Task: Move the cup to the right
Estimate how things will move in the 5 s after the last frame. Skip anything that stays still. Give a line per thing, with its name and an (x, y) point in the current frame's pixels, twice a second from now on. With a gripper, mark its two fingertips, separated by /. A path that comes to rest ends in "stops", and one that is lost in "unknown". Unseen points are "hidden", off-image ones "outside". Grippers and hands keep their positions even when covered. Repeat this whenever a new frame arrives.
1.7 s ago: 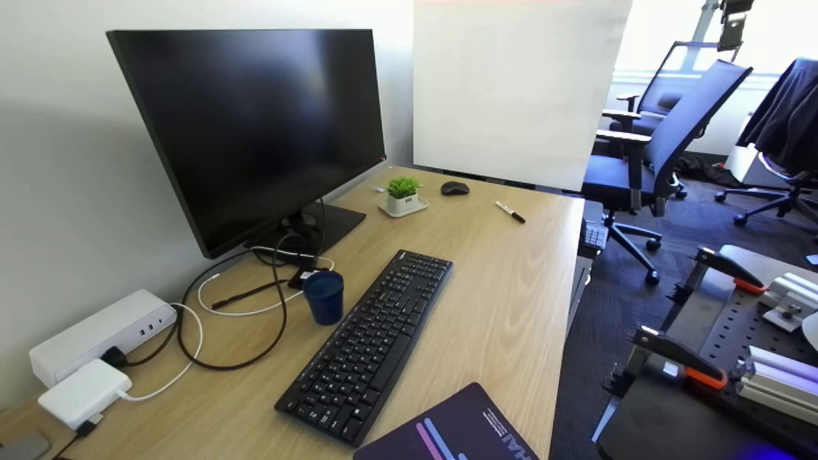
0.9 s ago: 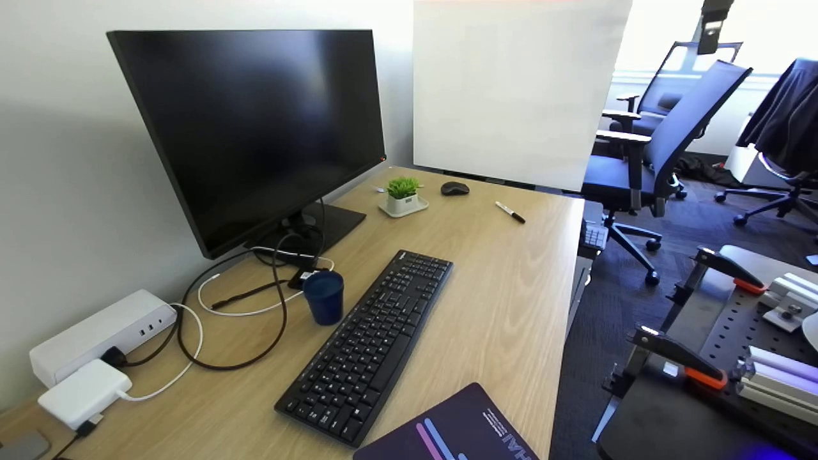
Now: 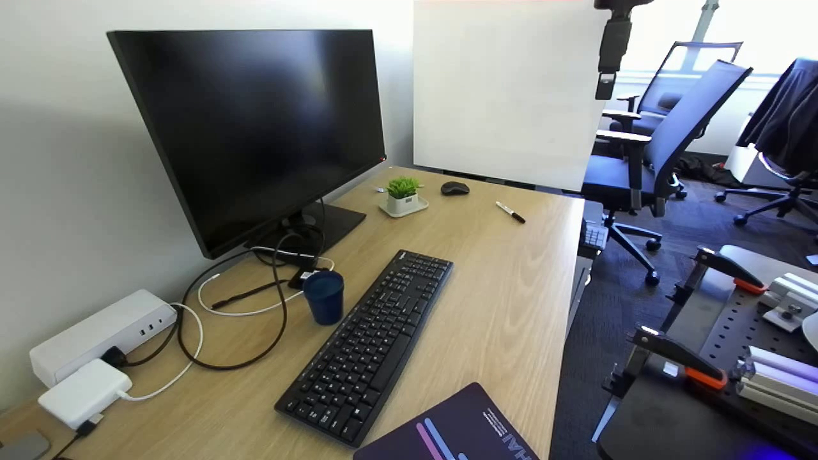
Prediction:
gripper: (607, 84)/(604, 97) (561, 106)/(555, 123) (515, 122)/(506, 141) (472, 134)/(462, 153) (440, 153)/(428, 173) (418, 162)/(405, 183) (417, 162)/(404, 183) (418, 163)/(404, 184) (399, 174)/(384, 195) (374, 194)/(358, 217) (349, 208)/(332, 232)

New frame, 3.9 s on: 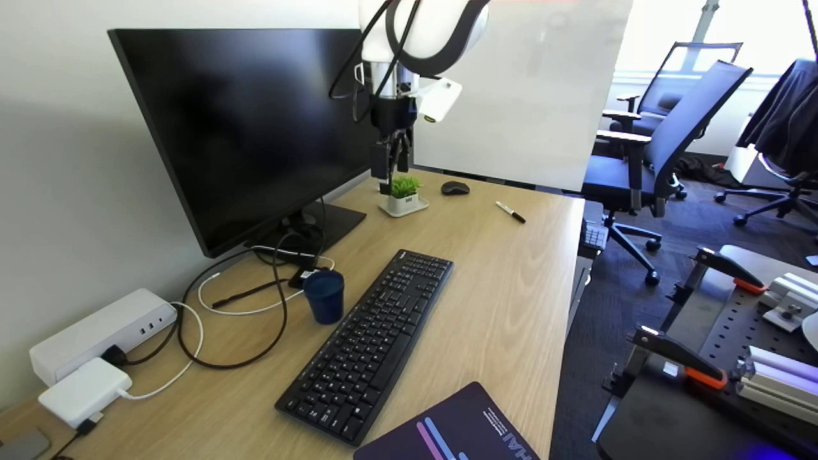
blue plastic cup: (323, 296) (323, 296) (323, 296) (323, 296) (323, 296) (323, 296) (323, 296) (323, 296) (324, 296) (326, 289) (335, 275)
gripper: (402, 171)/(388, 192) (378, 193)/(363, 215) (351, 205)/(334, 229) (344, 227)/(326, 252) (341, 242)/(322, 266) (343, 252)/(324, 276) (345, 258)/(326, 283) (343, 265)/(323, 290) (341, 271)/(326, 290) (336, 280)/(333, 285) (340, 255)/(339, 256)

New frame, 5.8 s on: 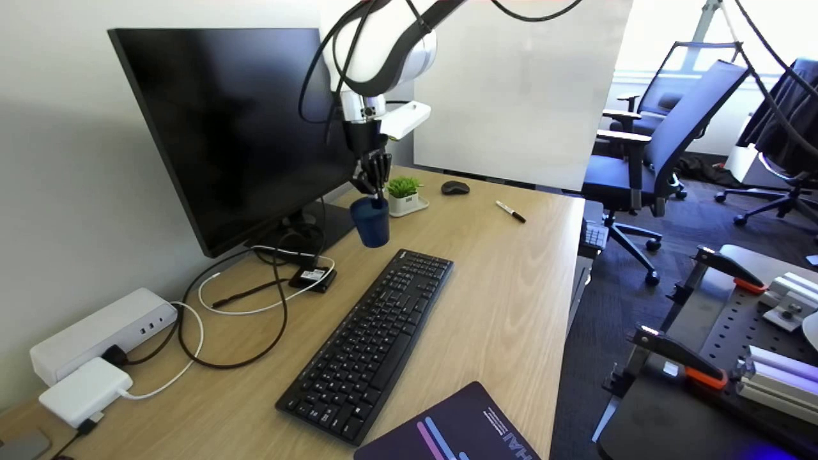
blue plastic cup: (371, 221) (430, 220) (473, 216) (492, 213) (500, 211) (481, 211) (454, 214) (454, 227) stops
gripper: (380, 206)/(379, 207) (439, 207)/(438, 208) (486, 201)/(485, 202) (507, 207)/(506, 207) (519, 201)/(518, 202) (492, 199)/(491, 200) (466, 210)/(465, 210) (469, 219)/(467, 220) (469, 219)/(467, 220) (477, 212)/(459, 215) (473, 174)/(442, 177)

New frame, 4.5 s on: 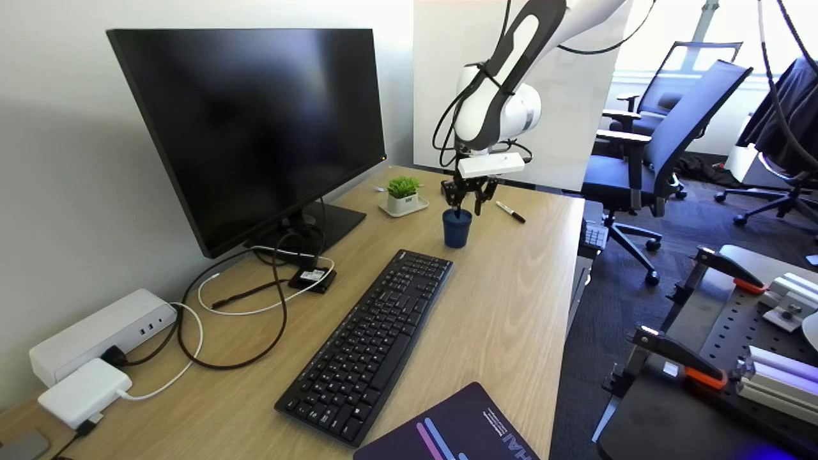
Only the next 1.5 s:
gripper: (477, 214)/(459, 217) (474, 177)/(443, 180) (476, 153)/(446, 160) (511, 150)/(483, 161)

